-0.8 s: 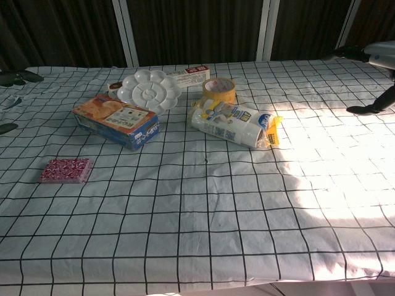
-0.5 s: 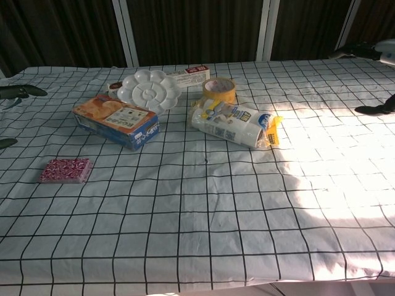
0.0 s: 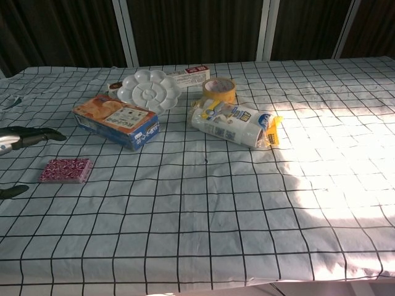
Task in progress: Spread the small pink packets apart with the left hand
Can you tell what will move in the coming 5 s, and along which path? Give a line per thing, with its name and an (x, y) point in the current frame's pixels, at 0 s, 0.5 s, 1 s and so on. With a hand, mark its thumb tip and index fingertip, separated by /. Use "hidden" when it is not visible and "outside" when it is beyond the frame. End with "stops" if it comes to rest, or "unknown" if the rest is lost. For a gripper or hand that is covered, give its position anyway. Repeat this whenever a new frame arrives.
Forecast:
pink patterned packet of cards: (65, 169) (65, 169) (64, 171) (62, 170) (40, 158) (17, 164) (10, 169) stops
pink patterned packet of cards: (65, 171) (65, 171) (65, 171) (65, 171) (65, 171) (65, 171) (65, 171) (65, 171) (64, 172) (62, 175) (57, 171)
left robot hand: (28, 187)/(66, 139) (43, 189)/(74, 149) (54, 187)/(77, 159) (55, 183)/(75, 160) (35, 171)/(55, 148) (11, 176)/(34, 142) (9, 181)/(38, 138) (30, 188)/(62, 145) (45, 193)/(74, 157) (51, 190)/(73, 164) (52, 184)/(70, 161)

